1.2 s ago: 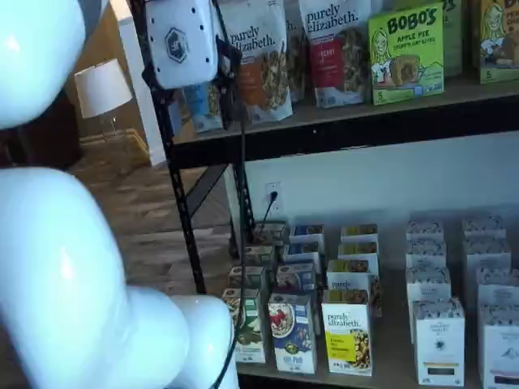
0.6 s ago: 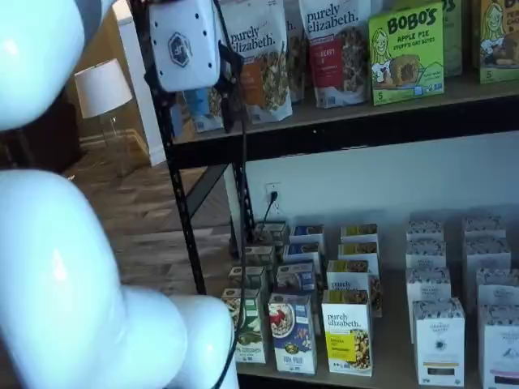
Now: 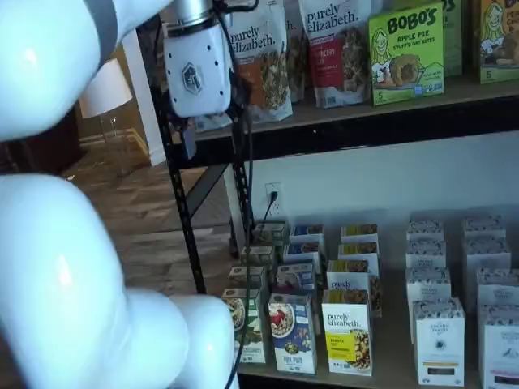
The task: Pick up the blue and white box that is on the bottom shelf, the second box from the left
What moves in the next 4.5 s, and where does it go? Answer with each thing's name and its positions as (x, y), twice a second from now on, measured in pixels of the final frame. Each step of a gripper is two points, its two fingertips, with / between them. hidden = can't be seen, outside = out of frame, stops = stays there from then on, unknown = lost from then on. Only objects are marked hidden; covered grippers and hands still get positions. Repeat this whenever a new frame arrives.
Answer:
gripper: (192, 151)/(237, 147) (196, 182)/(238, 180) (202, 207)/(243, 205) (209, 229)/(248, 228) (217, 253)/(254, 254) (223, 268)/(259, 269) (234, 283)/(269, 283) (236, 299)/(271, 301) (237, 308)/(270, 310) (242, 303)/(274, 304)

